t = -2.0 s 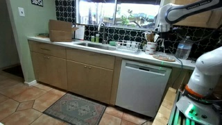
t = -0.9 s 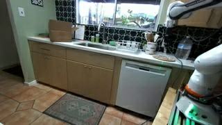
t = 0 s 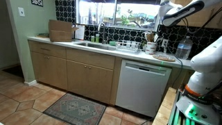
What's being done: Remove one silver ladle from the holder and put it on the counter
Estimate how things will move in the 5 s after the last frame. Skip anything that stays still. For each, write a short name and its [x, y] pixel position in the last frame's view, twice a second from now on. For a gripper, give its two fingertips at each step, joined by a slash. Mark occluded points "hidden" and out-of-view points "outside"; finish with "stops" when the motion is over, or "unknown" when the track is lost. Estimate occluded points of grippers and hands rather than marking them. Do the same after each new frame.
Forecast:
silver ladle with black handle: [154, 43] [154, 43] [154, 43] [154, 43] [154, 43] [154, 43] [154, 43] [154, 43] [154, 43] [154, 41] [157, 36]
gripper: [167, 32]/[161, 37] [168, 33]/[162, 39] [168, 33]/[162, 38] [166, 32]/[161, 39] [163, 32]/[160, 39] [162, 35]/[159, 42] [163, 36]/[161, 41] [163, 37]/[163, 38] [163, 37]/[163, 37] [164, 34]/[164, 34] [167, 29]/[167, 29]

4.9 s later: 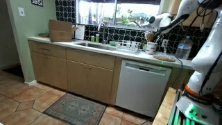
silver ladle with black handle: [156, 37] [160, 32] [164, 27] [164, 25] [165, 31] [164, 40] [163, 50] [162, 53] [162, 55] [159, 56] [157, 56]
gripper: [167, 29]/[167, 30] [170, 24]/[170, 24] [174, 16]/[174, 16] [172, 14]/[172, 15] [174, 18]/[174, 19] [170, 33]/[171, 33] [171, 41]/[171, 41] [173, 47]/[172, 48] [173, 52]/[173, 52] [171, 53]/[171, 53] [170, 54]/[169, 54]

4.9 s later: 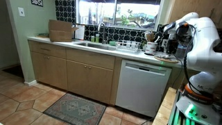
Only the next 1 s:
gripper: [170, 54]/[169, 54] [171, 52]/[167, 52] [173, 39]/[169, 40]

